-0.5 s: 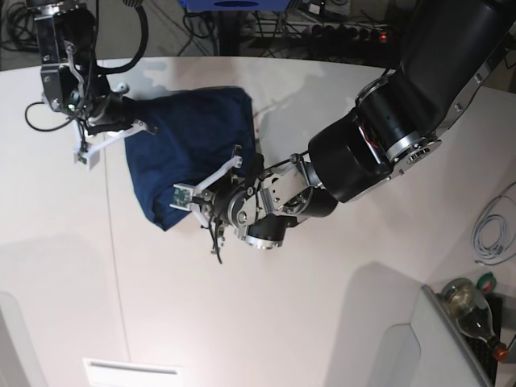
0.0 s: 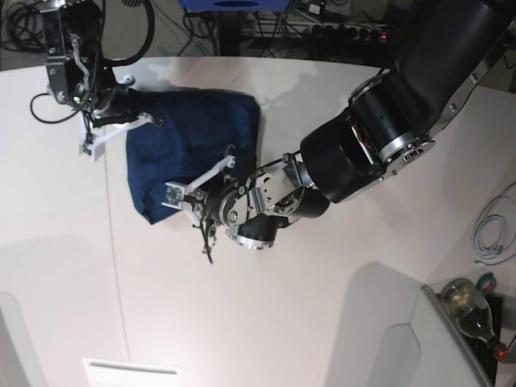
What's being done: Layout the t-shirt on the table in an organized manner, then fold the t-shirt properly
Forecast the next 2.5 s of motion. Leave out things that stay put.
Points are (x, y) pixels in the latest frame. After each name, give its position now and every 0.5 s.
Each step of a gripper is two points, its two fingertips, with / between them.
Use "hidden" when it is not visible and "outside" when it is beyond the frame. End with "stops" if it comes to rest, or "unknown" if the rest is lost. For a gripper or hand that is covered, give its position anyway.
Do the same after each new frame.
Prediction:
robot's left gripper: (196, 191)/(197, 188) (199, 215)/(206, 188) (190, 251)/(204, 207) (273, 266)/(273, 266) (337, 64)/(337, 64) outside
robot's right gripper: (132, 122)/(131, 122) (132, 124)/(131, 124) (132, 124)/(131, 123) (94, 106)/(94, 106) outside outside

